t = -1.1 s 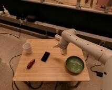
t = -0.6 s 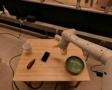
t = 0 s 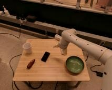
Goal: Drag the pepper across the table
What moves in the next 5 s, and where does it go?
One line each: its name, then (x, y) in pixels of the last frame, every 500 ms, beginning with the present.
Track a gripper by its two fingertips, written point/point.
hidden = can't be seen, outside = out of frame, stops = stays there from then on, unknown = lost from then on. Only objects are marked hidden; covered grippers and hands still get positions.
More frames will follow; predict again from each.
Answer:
robot's right gripper: (64, 56)/(54, 49) (64, 56)/(54, 49) (64, 56)/(54, 49) (57, 57)/(47, 53) (51, 60)/(40, 57) (48, 61)/(36, 58) (43, 61)/(32, 58) (41, 63)/(30, 60) (39, 65)/(28, 62) (35, 67)/(27, 64) (33, 66)/(29, 65)

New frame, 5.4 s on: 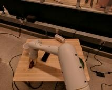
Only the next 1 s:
dark red pepper: (31, 64) (39, 65) (43, 65)
black smartphone: (45, 57) (47, 57) (49, 57)
robot's right gripper: (35, 65)/(32, 65) (42, 66)/(39, 65) (49, 67)/(46, 66)

